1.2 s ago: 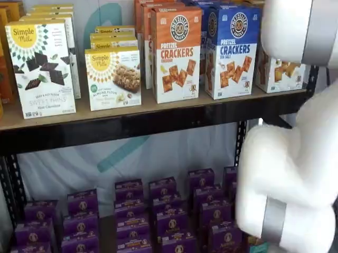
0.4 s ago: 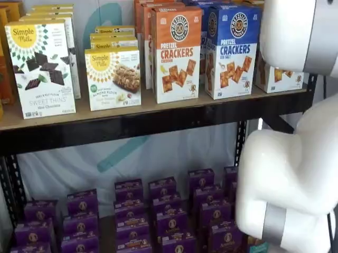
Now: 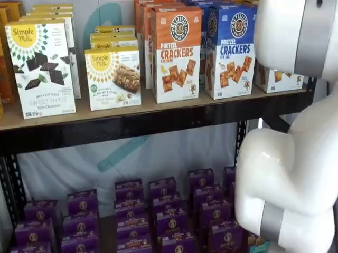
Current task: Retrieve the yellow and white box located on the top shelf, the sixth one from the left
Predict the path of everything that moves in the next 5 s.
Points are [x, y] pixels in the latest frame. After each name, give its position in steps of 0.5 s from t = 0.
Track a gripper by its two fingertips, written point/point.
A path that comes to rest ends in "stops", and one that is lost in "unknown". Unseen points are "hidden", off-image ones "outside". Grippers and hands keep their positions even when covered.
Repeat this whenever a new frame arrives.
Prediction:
robot gripper: [262, 57]/[311, 55] [260, 57]/[309, 55] [264, 49]/[311, 47] [268, 42]/[314, 41] [269, 40]/[315, 38] [269, 37]/[314, 35] [268, 36]/[313, 35] stops

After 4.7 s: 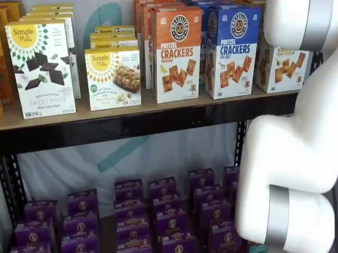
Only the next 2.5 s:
yellow and white pretzel cracker box: [286, 49] [286, 49] [286, 49] [286, 49] [289, 49] [293, 49]
robot gripper: [267, 35]/[310, 34] [267, 35]/[310, 34] [267, 35]/[310, 34] [268, 35]/[308, 34] [272, 36]/[311, 34] [276, 37]/[315, 35]

